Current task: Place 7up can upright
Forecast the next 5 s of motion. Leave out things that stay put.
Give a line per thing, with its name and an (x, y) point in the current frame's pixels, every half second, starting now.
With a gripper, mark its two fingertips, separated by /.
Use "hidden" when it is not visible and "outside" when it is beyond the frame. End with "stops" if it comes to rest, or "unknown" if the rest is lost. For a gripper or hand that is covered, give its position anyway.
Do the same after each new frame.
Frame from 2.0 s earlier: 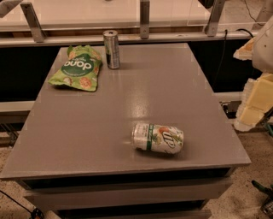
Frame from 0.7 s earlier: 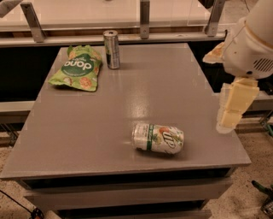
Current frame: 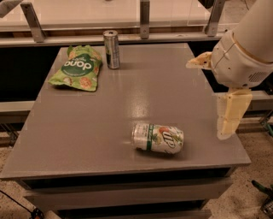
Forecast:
robot gripper with yellow fingers: (186, 65)/(222, 138) (184, 65)/(221, 137) (175, 68)/(217, 144) (154, 78)/(212, 152) (152, 78)/(213, 150) (146, 85)/(217, 141) (133, 102)/(216, 127) (130, 113)/(211, 120) (129, 116)/(209, 117) (131, 122)/(205, 115) (136, 137)/(199, 117)

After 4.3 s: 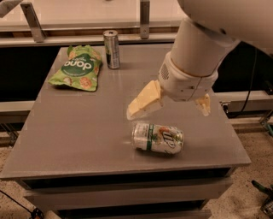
robot gripper with yellow fingers: (129, 117)/(207, 115) (134, 132)/(201, 116) (140, 147)/(195, 118) (146, 160)/(188, 119) (152, 167)/(184, 119) (155, 172)/(181, 120) (158, 176)/(182, 123) (161, 178)/(178, 123) (161, 171)/(172, 127) (159, 160)/(165, 132) (157, 154)/(162, 130)

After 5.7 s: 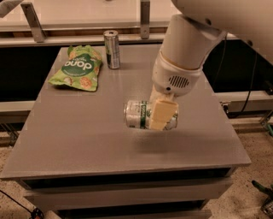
white and green 7up can: (151, 115) (148, 114) (142, 113) (140, 111) (140, 111) (144, 105) (149, 101) (152, 100) (152, 99) (153, 97) (158, 95)
robot gripper with yellow fingers: (156, 128)/(159, 108) (152, 127)/(156, 107) (144, 125)/(150, 106) (139, 123)/(147, 105) (137, 121)/(147, 104) (137, 116)/(152, 101) (140, 113)/(158, 98) (141, 110)/(161, 98) (140, 109)/(162, 98) (141, 106)/(164, 97) (145, 100)/(171, 94)

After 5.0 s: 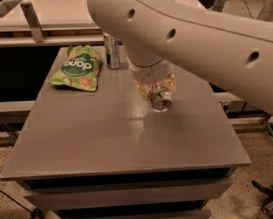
white and green 7up can: (158, 95) (163, 95) (163, 96) (161, 96) (158, 94) (153, 91) (148, 88) (147, 86) (149, 86) (150, 87) (147, 85)
robot gripper with yellow fingers: (145, 100)/(171, 94) (149, 98)/(177, 98) (148, 98)/(177, 100) (148, 97)/(175, 101) (145, 94)/(170, 100) (140, 89)/(163, 99) (136, 84)/(157, 97) (136, 82)/(155, 95) (140, 81)/(154, 96) (143, 81)/(152, 97) (141, 78)/(149, 95)

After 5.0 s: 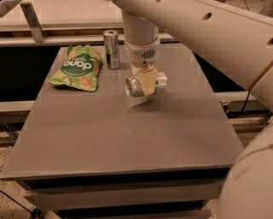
white and green 7up can: (147, 85) (147, 84) (148, 83) (150, 84) (154, 86) (164, 91) (163, 91) (164, 89) (162, 89) (161, 89) (160, 87)
robot gripper with yellow fingers: (141, 78)/(149, 95) (143, 77)/(149, 93) (145, 76)/(148, 92) (148, 78)/(149, 93) (152, 79)/(153, 95) (162, 84)/(162, 101) (162, 83)/(161, 101) (161, 83)/(161, 99) (160, 82)/(159, 98) (158, 82)/(158, 97) (157, 80)/(157, 95)

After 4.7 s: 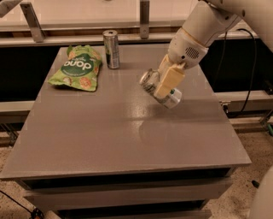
white and green 7up can: (161, 89) (160, 86) (159, 85) (158, 85) (156, 85) (151, 84) (148, 85) (145, 87) (141, 88) (137, 90) (136, 96)
robot gripper with yellow fingers: (158, 82)/(158, 97) (157, 79)/(156, 94) (155, 78)/(155, 93) (154, 78)/(154, 92) (151, 77)/(151, 92) (147, 76)/(145, 90) (144, 77)/(143, 91) (142, 79)/(140, 94) (138, 81)/(136, 97) (135, 84)/(132, 100) (133, 89)/(130, 106)

